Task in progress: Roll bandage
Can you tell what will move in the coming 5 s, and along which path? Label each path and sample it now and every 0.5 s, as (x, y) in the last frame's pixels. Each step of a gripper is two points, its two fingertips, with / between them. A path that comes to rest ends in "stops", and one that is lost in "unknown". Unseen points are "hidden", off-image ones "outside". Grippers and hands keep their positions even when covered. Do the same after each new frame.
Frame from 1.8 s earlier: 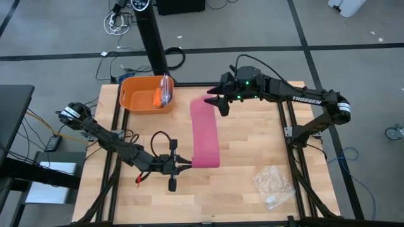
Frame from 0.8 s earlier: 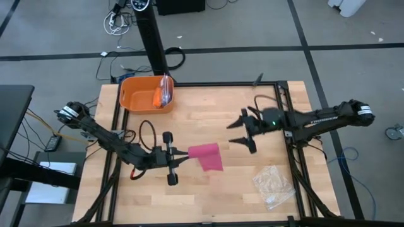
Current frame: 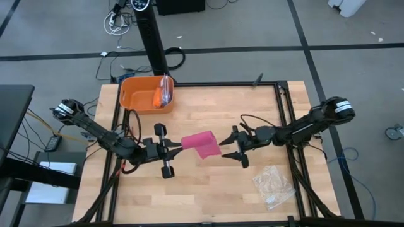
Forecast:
pink bandage: (201, 143) (201, 141) (200, 136) (200, 134) (203, 133) (209, 133) (216, 134) (218, 139) (217, 144) (218, 150) (219, 156)
robot's left gripper: (188, 144)/(188, 145) (186, 139)/(186, 140) (181, 125)/(181, 126) (174, 114)/(174, 114) (177, 122)/(178, 123) (194, 140)/(195, 141) (210, 156)/(210, 157) (211, 159)/(211, 160) stops
robot's right gripper: (221, 156)/(219, 144) (211, 156)/(210, 151) (214, 166)/(214, 166) (219, 173)/(219, 173) (223, 158)/(223, 158) (211, 130)/(211, 130) (208, 109)/(208, 109) (212, 113)/(212, 113) (207, 125)/(207, 123) (211, 127)/(211, 116) (237, 122)/(238, 112)

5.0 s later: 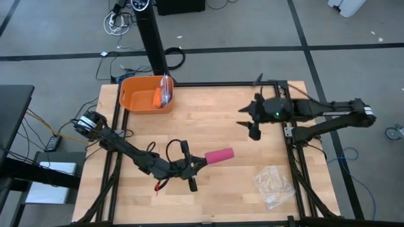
pink bandage: (219, 156) (216, 147) (215, 142) (214, 139) (213, 136) (213, 137) (213, 141) (213, 145) stops
robot's left gripper: (211, 159)/(211, 160) (206, 149)/(206, 150) (206, 145)/(206, 146) (205, 141)/(205, 142) (200, 129)/(200, 130) (198, 133)/(198, 134) (200, 147)/(201, 148) (204, 156)/(204, 157) (203, 158)/(204, 159) (203, 160)/(203, 161) (201, 151)/(201, 152)
robot's right gripper: (237, 122)/(238, 112) (237, 144)/(236, 138) (228, 153)/(226, 141) (218, 152)/(217, 147) (224, 158)/(224, 158) (217, 150)/(217, 150) (212, 132)/(212, 132) (212, 133)/(212, 133) (213, 142)/(213, 139) (219, 147)/(218, 135) (232, 152)/(230, 139)

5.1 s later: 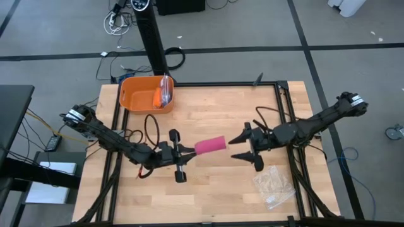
pink bandage: (210, 145) (210, 143) (210, 141) (210, 138) (211, 136) (211, 134) (211, 135) (211, 139) (211, 141) (211, 150) hidden
robot's left gripper: (201, 150)/(201, 151) (201, 148)/(201, 149) (201, 145)/(201, 146) (200, 143)/(201, 144) (202, 141)/(202, 142) (203, 141)/(204, 142) (205, 144)/(205, 145) (205, 147)/(205, 148) (205, 147)/(205, 148) (206, 152)/(206, 153) (192, 151)/(191, 151)
robot's right gripper: (231, 156)/(228, 143) (225, 152)/(223, 139) (223, 146)/(222, 137) (222, 140)/(222, 140) (224, 141)/(224, 141) (222, 139)/(221, 134) (221, 139)/(220, 133) (222, 143)/(223, 138) (225, 153)/(224, 147) (233, 158)/(231, 151) (236, 156)/(234, 149)

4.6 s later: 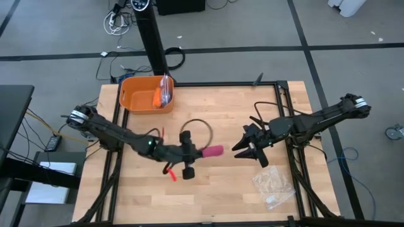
pink bandage: (211, 151) hidden hidden hidden hidden hidden (186, 155) (185, 155) (184, 156) (183, 156) hidden
robot's left gripper: (205, 154)/(205, 154) (188, 153)/(188, 154) (182, 156)/(182, 157) (185, 154)/(185, 157) (184, 154)/(184, 155) (185, 152)/(184, 155) (184, 153)/(184, 154) (184, 150)/(183, 156) (181, 151)/(180, 156) (182, 151)/(182, 153) (187, 148)/(187, 152)

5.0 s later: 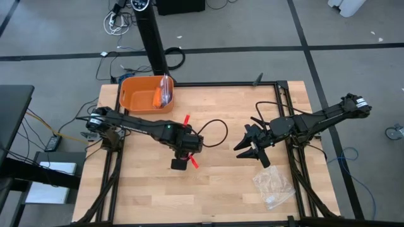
clear plastic bag: (273, 187) (273, 187) (273, 187) (273, 187) (267, 182) (254, 167) (249, 161) (249, 159) (250, 153) (252, 149) (252, 149)
robot's left gripper: (187, 148)/(187, 152) (189, 145)/(189, 148) (211, 163)/(211, 164) (208, 171)/(208, 171) (207, 168)/(207, 169) (207, 166)/(207, 167) (207, 166)/(207, 166) (206, 166)/(206, 166) (202, 166)/(202, 166) (203, 167)/(203, 167) (208, 170)/(208, 171)
robot's right gripper: (237, 157)/(234, 150) (239, 160)/(236, 152) (255, 168)/(254, 163) (271, 185)/(268, 178) (258, 174)/(258, 173) (249, 155)/(249, 153) (260, 176)/(257, 166) (259, 177)/(257, 171) (249, 163)/(249, 163) (248, 162)/(248, 161) (248, 166)/(248, 162)

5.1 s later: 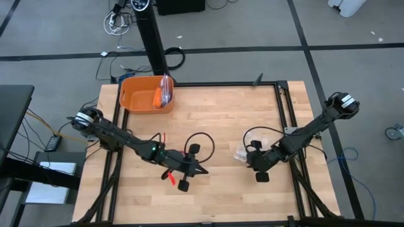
clear plastic bag: (252, 149) (252, 149) (251, 149) (248, 150) (242, 153) (234, 157) (229, 161) (227, 161) (226, 158) (225, 156) (222, 154)
robot's left gripper: (208, 172)/(208, 173) (205, 174)/(205, 174) (204, 171)/(204, 171) (204, 168)/(204, 168) (206, 167)/(206, 167) (212, 159)/(212, 164) (211, 156)/(211, 164) (211, 157)/(211, 162) (211, 156)/(211, 156) (211, 150)/(211, 150) (207, 141)/(207, 142)
robot's right gripper: (247, 167)/(246, 163) (248, 169)/(247, 163) (250, 168)/(250, 160) (245, 165)/(246, 161) (242, 167)/(242, 167) (235, 159)/(235, 159) (231, 158)/(231, 158) (230, 157)/(230, 157) (228, 154)/(228, 151) (245, 139)/(246, 136) (244, 150)/(245, 147)

